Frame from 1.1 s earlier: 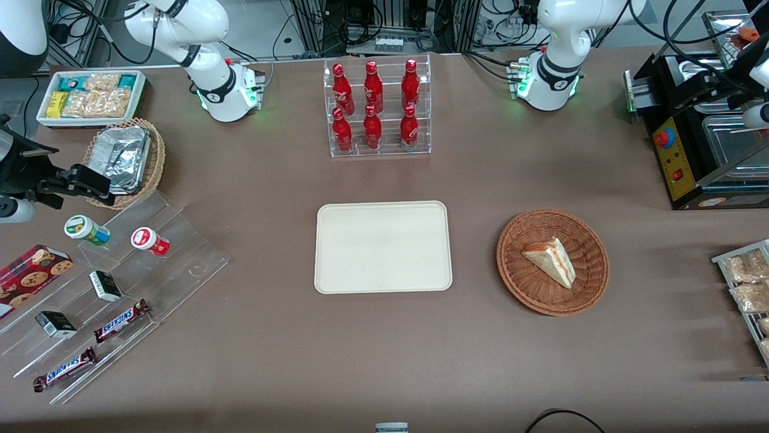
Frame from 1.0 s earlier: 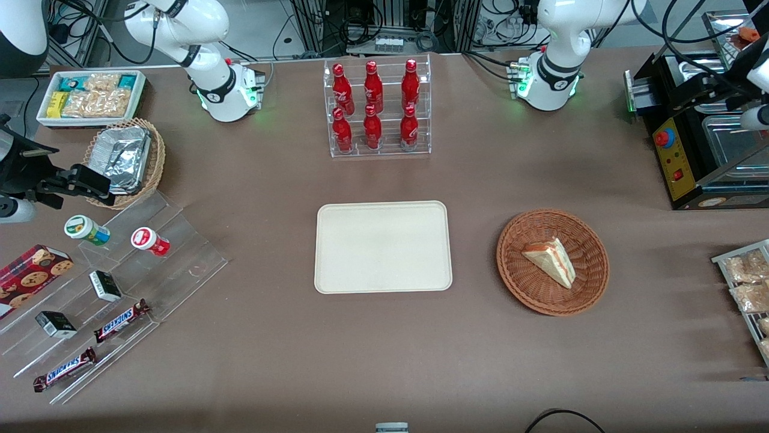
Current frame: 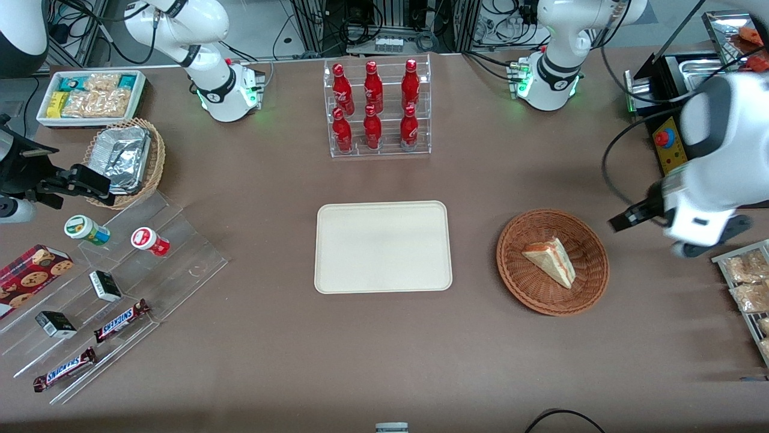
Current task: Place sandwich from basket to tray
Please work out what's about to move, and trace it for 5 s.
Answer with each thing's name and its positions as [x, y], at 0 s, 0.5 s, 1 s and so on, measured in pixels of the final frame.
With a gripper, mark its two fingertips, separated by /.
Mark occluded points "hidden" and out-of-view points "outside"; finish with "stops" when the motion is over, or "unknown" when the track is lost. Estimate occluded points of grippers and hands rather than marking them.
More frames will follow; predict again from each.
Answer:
triangular sandwich: [550, 261] [550, 261] [550, 261] [550, 261] [550, 261] [552, 262] [559, 264] [528, 252] [466, 247] [421, 248] [396, 249]
gripper: [612, 224]/[647, 204] [568, 256]/[591, 229] [553, 266]/[572, 240] [545, 266]/[564, 242] [540, 266]/[559, 242] [545, 261]/[554, 250] [552, 261]/[556, 256] [540, 240]/[545, 236] [452, 230]/[458, 227] [401, 239]/[406, 238] [391, 238]/[397, 237]

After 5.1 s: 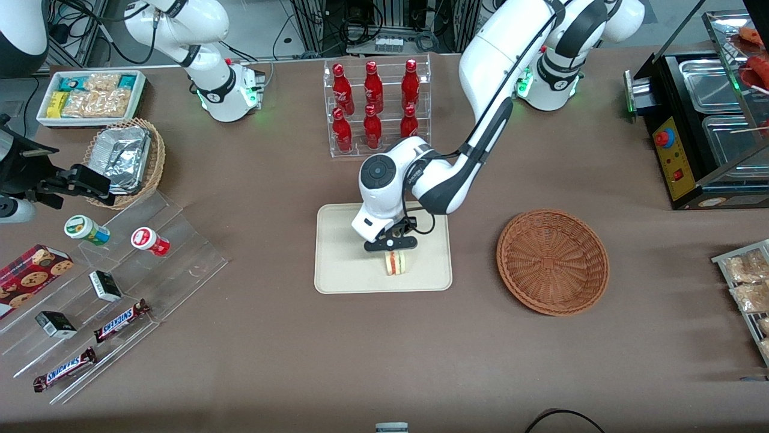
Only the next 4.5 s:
gripper: [391, 238]/[396, 237] [384, 240]/[400, 238] [419, 242]/[454, 227] [488, 243]/[524, 219] [587, 218]/[626, 195] [670, 191]/[713, 173] [680, 190]/[721, 173] [685, 181]/[726, 169] [681, 154]/[727, 147] [671, 148]/[718, 144]

